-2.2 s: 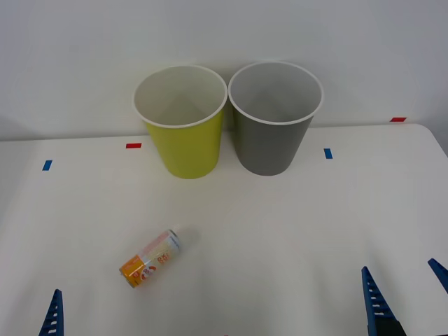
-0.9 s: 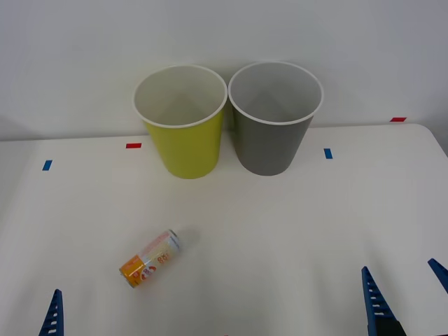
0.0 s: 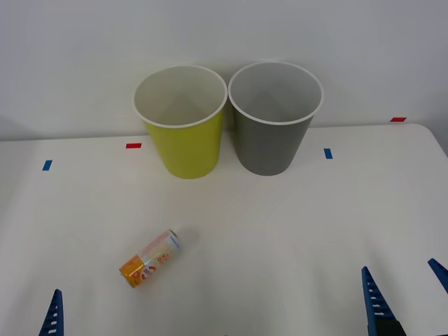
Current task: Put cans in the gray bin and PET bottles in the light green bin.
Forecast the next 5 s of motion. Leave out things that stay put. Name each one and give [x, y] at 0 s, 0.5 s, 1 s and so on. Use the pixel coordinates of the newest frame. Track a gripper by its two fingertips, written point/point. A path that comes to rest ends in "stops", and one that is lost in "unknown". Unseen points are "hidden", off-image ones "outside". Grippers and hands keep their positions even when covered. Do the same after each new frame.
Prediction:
robot's left gripper: [55, 294]/outside [55, 294]/outside [65, 295]/[0, 294] [85, 301]/[28, 285] [118, 294]/[72, 265] [134, 280]/[94, 247] [145, 281]/[109, 245] [152, 273]/[118, 235] [163, 274]/[134, 233] [166, 272]/[139, 231] [163, 276]/[133, 239]

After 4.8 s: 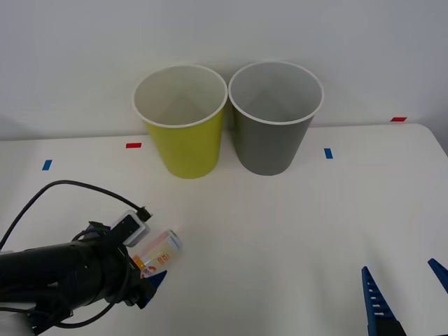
orange and white drink can: [150, 258] [150, 258] [150, 258] [150, 258] [150, 258] [150, 258] [151, 259] [153, 261] [155, 262] [174, 238] [188, 207]
robot's left gripper: [164, 272]/[133, 235] [170, 276]/[139, 240] [176, 269]/[145, 237] [177, 268]/[144, 241] [182, 266]/[148, 240] [182, 263]/[149, 238] [183, 264]/[151, 239] [173, 257]/[158, 245] [169, 250]/[169, 250] [189, 229]/[188, 228] [206, 192]/[205, 191]

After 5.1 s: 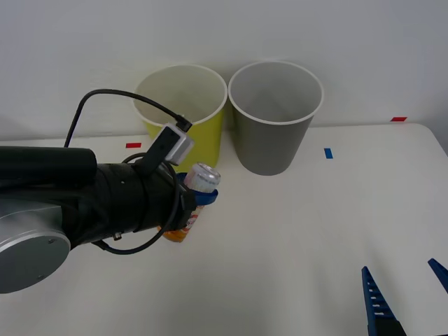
orange and white drink can: [190, 202] [179, 171] [148, 123] [134, 72] [149, 12] [196, 0] [243, 1] [272, 5] [282, 17] [291, 28] [297, 35]
robot's left gripper: [208, 189]/[207, 188] [201, 158]/[200, 158] [164, 103]/[163, 102] [154, 51]/[152, 50] outside outside outside outside outside [301, 2]/[300, 2] [308, 11]/[307, 11]

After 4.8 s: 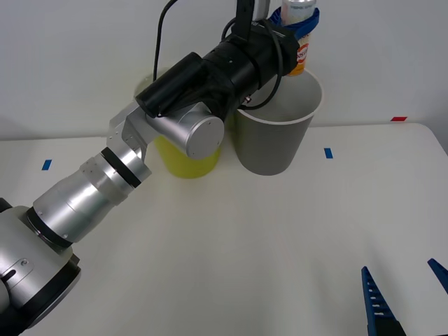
orange and white drink can: [296, 34] [297, 36] [297, 37] [294, 46] hidden hidden hidden hidden hidden hidden hidden
robot's left gripper: [308, 10]/[307, 10] [310, 14]/[309, 14] [312, 17]/[311, 16] [318, 23]/[293, 11] [324, 27]/[276, 5] [306, 23]/outside [243, 33]/[194, 5] [187, 60]/[136, 34] [131, 103]/[78, 82] [96, 170]/[40, 154] [80, 208]/[26, 199]

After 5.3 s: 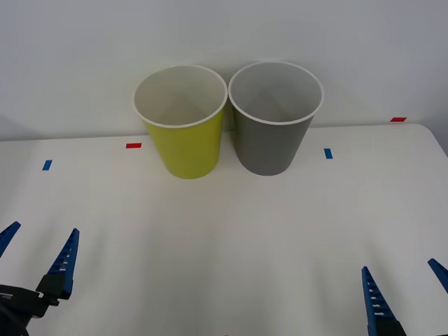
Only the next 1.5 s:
robot's left gripper: [73, 233]/[19, 226] [58, 267]/outside [49, 294]/outside [50, 296]/outside

